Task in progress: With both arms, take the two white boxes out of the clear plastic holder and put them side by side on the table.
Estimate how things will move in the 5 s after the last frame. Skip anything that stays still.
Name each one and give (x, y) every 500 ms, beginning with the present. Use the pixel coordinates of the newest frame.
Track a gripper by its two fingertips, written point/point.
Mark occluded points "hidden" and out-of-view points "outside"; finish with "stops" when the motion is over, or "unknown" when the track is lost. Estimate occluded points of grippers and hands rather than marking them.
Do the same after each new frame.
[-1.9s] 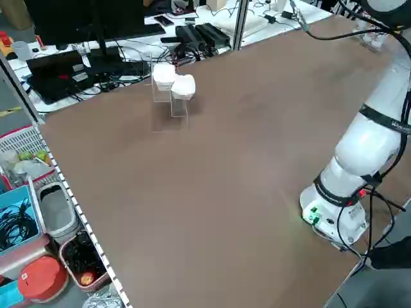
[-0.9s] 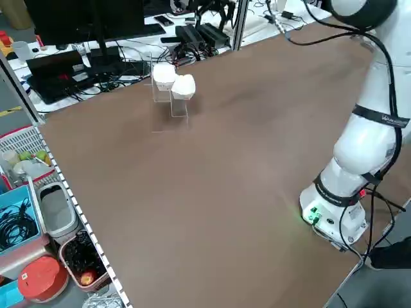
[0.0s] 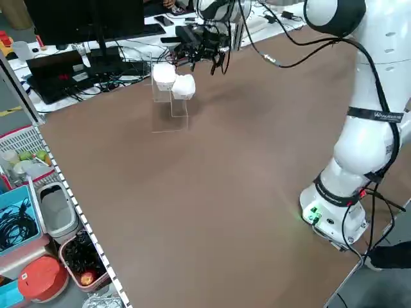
white box: (184, 87) (183, 87) (183, 87) (195, 80) (216, 68) (246, 67) (278, 69) (311, 71) (315, 76) stops
left gripper: (192, 71)/(212, 74) (190, 76)/(203, 82) (189, 82)/(194, 89) (202, 77)/(205, 84) (225, 65)/(228, 72) (255, 64)/(257, 70) (286, 65)/(289, 70) (318, 65)/(320, 71) (317, 71)/(320, 76) (316, 69)/(319, 74) (303, 55)/(313, 55)

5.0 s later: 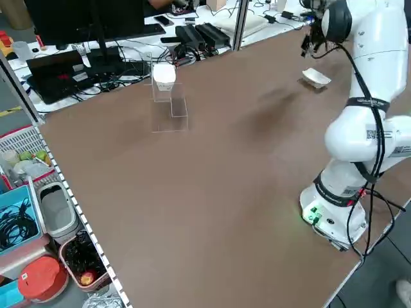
white box: (164, 76) (164, 76) (164, 76) (164, 76) (164, 76) (164, 76) (164, 76) (172, 73) (190, 65) (208, 57) (227, 54)
left gripper: (303, 55)/(313, 55) (269, 54)/(283, 56) (234, 52)/(252, 58) (208, 55)/(227, 62) (193, 63)/(212, 69) (179, 72)/(198, 77) (170, 78)/(184, 84) (177, 76)/(185, 83) (197, 66)/(203, 73) (217, 57)/(221, 64) (236, 53)/(240, 60)
right gripper: outside outside outside outside outside outside (321, 65)/(332, 70) (318, 72)/(327, 76) (317, 74)/(323, 78) (316, 76)/(319, 80) (312, 69)/(314, 73)

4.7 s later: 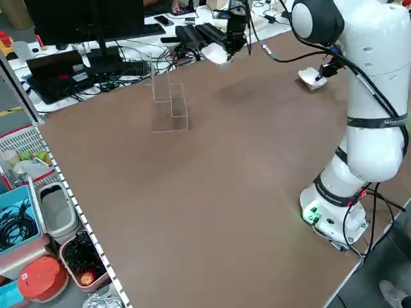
white box: (312, 78) hidden hidden hidden hidden (296, 33) (292, 35) (288, 39) (287, 42) stops
white box: (216, 54) (234, 55) (253, 55) (271, 56) (284, 66) (297, 76) (301, 80) stops
left gripper: (225, 53)/(229, 60) (244, 53)/(247, 60) (262, 54)/(265, 60) (280, 54)/(283, 60) (293, 63)/(296, 69) (306, 71)/(309, 78) (297, 72)/(305, 73) (279, 65)/(292, 63) (247, 41)/(259, 41) (234, 30)/(248, 30) (226, 24)/(243, 20)
right gripper: (315, 77)/(317, 81) (310, 64)/(312, 68) (305, 50)/(307, 54) (299, 37)/(302, 41) (300, 35)/(303, 39) (301, 33)/(304, 37) (297, 36)/(300, 39) (293, 39)/(295, 43) (292, 42)/(295, 46) (292, 44)/(294, 47) (291, 45)/(294, 49)

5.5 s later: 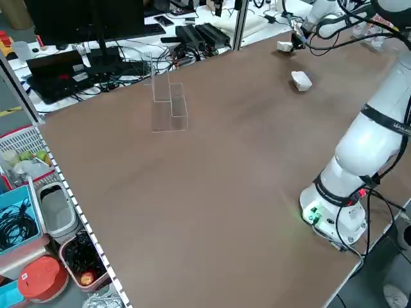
right gripper: (291, 47)/(293, 51) (292, 45)/(294, 49) (293, 44)/(296, 48) (293, 42)/(297, 47) (293, 47)/(306, 52) (293, 51)/(307, 56) (296, 66)/(309, 69) (299, 73)/(312, 76) (301, 76)/(312, 79) (302, 78)/(308, 80) (303, 79)/(306, 80)

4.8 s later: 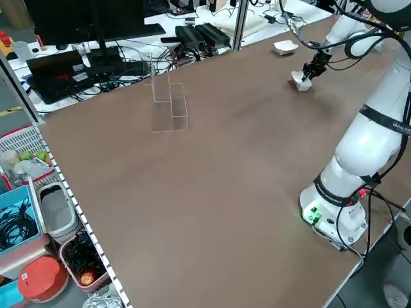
white box: (301, 81) (301, 79) (303, 66) (308, 41) (311, 36) (314, 32) (311, 32) (306, 34) (304, 37) (303, 39) (303, 41)
right gripper: (302, 80)/(306, 81) (303, 78)/(306, 79) (307, 64)/(310, 65) (315, 37)/(317, 39) (318, 34)/(320, 37) (321, 31)/(323, 34) (317, 32)/(319, 34) (311, 34)/(314, 36) (309, 37)/(312, 39) (308, 39)/(311, 41) (308, 40)/(311, 42)

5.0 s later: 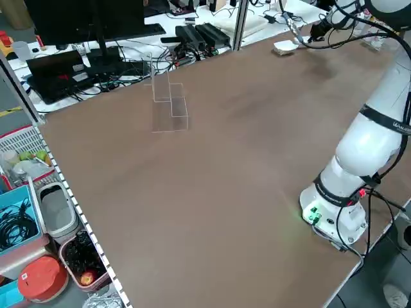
left gripper: (213, 12)/(233, 7) (213, 12)/(233, 7) (211, 12)/(231, 7) (209, 12)/(230, 7) (207, 12)/(228, 7) (207, 12)/(228, 7) stops
right gripper: (308, 40)/(311, 42) (307, 40)/(311, 42) (308, 37)/(313, 41) (308, 34)/(314, 39) (309, 30)/(316, 37) (317, 22)/(326, 27) (323, 15)/(335, 19) outside outside outside outside

